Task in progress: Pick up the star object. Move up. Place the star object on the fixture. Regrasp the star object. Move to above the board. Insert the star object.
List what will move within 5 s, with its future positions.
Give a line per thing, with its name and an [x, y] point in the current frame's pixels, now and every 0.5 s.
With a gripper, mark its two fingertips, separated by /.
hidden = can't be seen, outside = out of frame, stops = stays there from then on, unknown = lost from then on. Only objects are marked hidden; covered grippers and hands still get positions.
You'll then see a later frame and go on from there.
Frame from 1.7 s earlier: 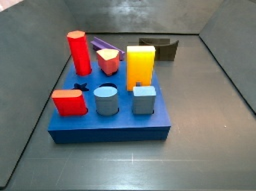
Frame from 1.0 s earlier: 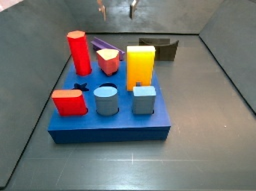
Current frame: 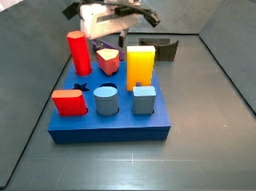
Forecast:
purple star peg: [108, 49] [108, 49] [108, 49] [109, 49] [109, 47] [108, 40] [108, 27] [107, 12] [109, 2] [123, 2] [137, 3]
gripper: [121, 48]/[104, 55] [121, 54]/[105, 62] [117, 57]/[110, 61] [118, 58]/[111, 62] [120, 57]/[112, 60] [119, 46]/[111, 49] [120, 34]/[111, 37] [119, 19]/[110, 21] [120, 6]/[110, 8] [132, 7]/[120, 9] [145, 8]/[132, 9]

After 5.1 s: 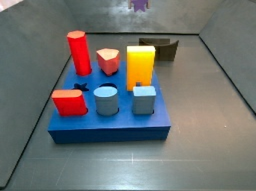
purple star peg: [139, 3] [148, 3] [156, 4] [160, 7] [161, 10] [160, 17] [159, 30] [159, 39] stops
gripper: [147, 9]/[134, 9] [157, 9]/[144, 9] [164, 8]/[151, 9] [170, 8]/[157, 9] [171, 8]/[158, 7] [170, 14]/[157, 14] [168, 32]/[156, 31] [172, 41]/[149, 41] [177, 29]/[150, 29] [181, 10]/[152, 9] outside

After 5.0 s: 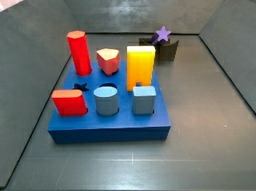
purple star peg: [159, 39] [159, 39] [159, 39] [159, 39] [159, 39] [159, 39] [159, 39] [159, 39] [159, 39] [159, 39] [160, 27]
gripper: outside outside outside outside outside outside outside [182, 8]/[153, 8] [178, 27]/[152, 28] [170, 40]/[155, 40] [172, 25]/[160, 25]

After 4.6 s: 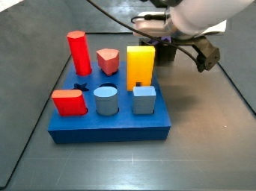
purple star peg: [159, 39] [160, 24] [161, 9] [160, 0] hidden hidden [137, 0] [126, 5] [119, 11] [104, 20] [85, 35]
gripper: [168, 39]/[157, 39] [173, 21]/[161, 20] [175, 0]/outside outside outside outside outside outside outside outside [94, 18]/[73, 18]

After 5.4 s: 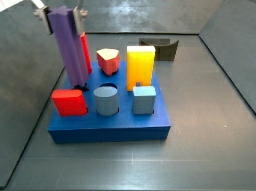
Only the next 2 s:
purple star peg: [71, 49] [70, 53] [69, 57] [70, 57] [73, 64]
gripper: [78, 34]/[57, 33] [76, 44]/[58, 42] [76, 46]/[60, 42] [75, 47]/[62, 42] [78, 60]/[68, 53]

